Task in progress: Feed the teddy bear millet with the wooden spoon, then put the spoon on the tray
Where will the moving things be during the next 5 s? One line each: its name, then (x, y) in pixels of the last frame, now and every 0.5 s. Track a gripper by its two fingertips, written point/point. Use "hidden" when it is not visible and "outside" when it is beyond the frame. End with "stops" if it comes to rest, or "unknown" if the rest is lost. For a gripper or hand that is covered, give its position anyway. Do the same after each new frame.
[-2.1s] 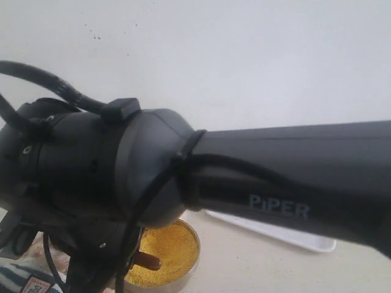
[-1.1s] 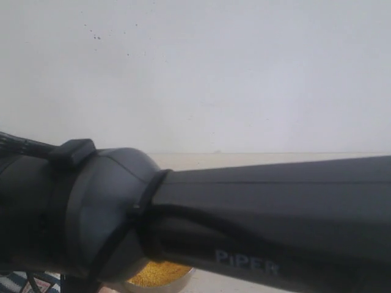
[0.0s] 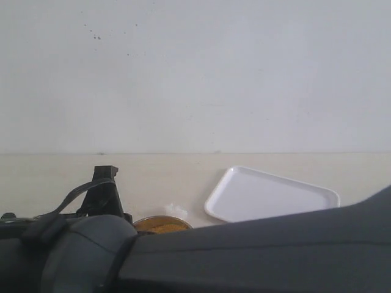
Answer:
wooden spoon: (106, 228) (106, 229) (106, 229) (106, 229) (109, 227) (113, 225) (137, 191) hidden hidden hidden hidden
right gripper: (119, 237)/(120, 226) (119, 237)/(121, 226) (119, 238)/(121, 227) (120, 238)/(122, 227) (124, 236)/(126, 225) (130, 235)/(131, 224) (161, 206)/(164, 195) (195, 220)/(198, 209) (204, 236)/(207, 225) (205, 246)/(209, 236) (207, 256)/(210, 246)

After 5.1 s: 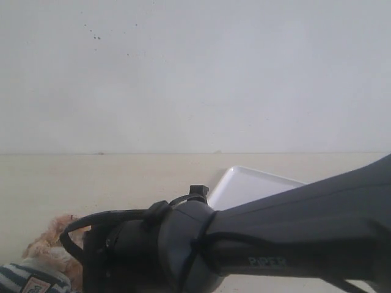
wooden spoon: hidden (199, 256) (186, 266) (186, 266) (186, 269) (183, 270) (167, 264) (148, 256) (137, 242) (126, 234) (117, 228)
right gripper: (207, 258)/(211, 248) (206, 265)/(210, 255) (193, 275)/(197, 265) (193, 276)/(198, 266) (194, 280)/(199, 269) (192, 282)/(198, 272) (178, 276)/(184, 266) (162, 268)/(167, 257) (151, 255)/(157, 243) (139, 246)/(144, 234) (127, 239)/(132, 227)

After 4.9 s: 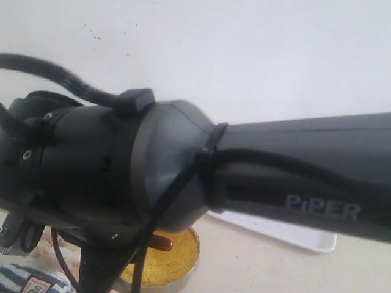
wooden spoon: (117, 228) hidden hidden hidden hidden (99, 226) (106, 228) (110, 223) (128, 213) (248, 205) (282, 196)
right gripper: (129, 239)/(134, 226) (119, 240)/(123, 228) (115, 237)/(118, 225) (115, 235)/(117, 224) (116, 234)/(117, 223) (116, 233)/(117, 222) (123, 236)/(125, 225) (127, 231)/(129, 220) (144, 223)/(147, 212) (251, 219)/(261, 213) (283, 209)/(293, 207)

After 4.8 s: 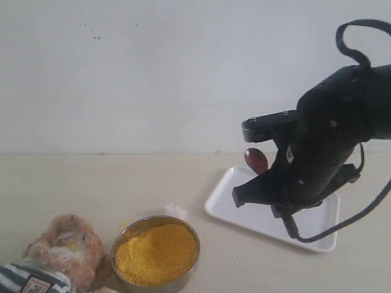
wooden spoon: (275, 195) (291, 196) (286, 199) (288, 204) (291, 206) stops
right gripper: (277, 209)/(287, 206) (293, 209)/(302, 207) (286, 213)/(295, 211) (289, 218)/(298, 216) outside outside outside outside outside outside outside

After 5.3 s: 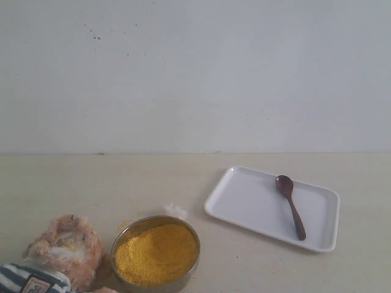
teddy bear in striped sweater: (51, 270) (51, 270) (51, 270) (43, 254) (35, 268) (35, 271) (35, 270) (33, 267) (30, 264) stops

